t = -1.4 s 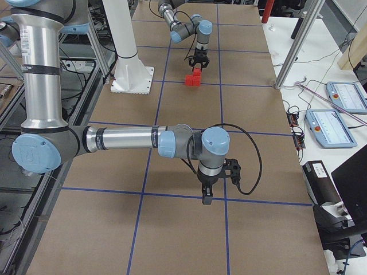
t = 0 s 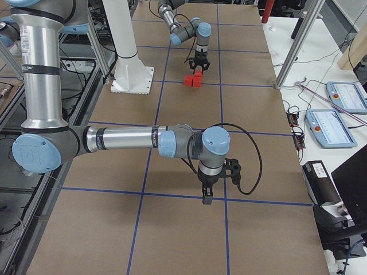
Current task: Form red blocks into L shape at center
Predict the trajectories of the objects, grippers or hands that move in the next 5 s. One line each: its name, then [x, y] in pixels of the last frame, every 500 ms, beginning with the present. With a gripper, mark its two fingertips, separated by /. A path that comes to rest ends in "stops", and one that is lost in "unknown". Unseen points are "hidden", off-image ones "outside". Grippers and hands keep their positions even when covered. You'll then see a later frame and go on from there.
robot's left gripper: [202, 75]/[195, 74] [203, 75]/[196, 75] [203, 75]/[195, 75] [202, 75]/[195, 75] [202, 75]/[195, 75] [203, 76]/[193, 75] [207, 72]/[194, 71] [219, 57]/[207, 58] [228, 31]/[217, 34] [222, 4]/[215, 9] outside

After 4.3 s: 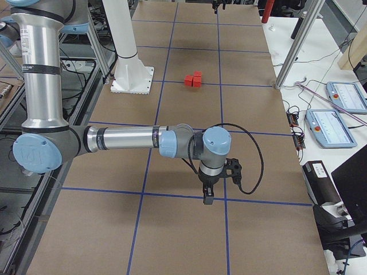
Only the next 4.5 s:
robot's left gripper: [224, 12]/[217, 16] outside outside stops

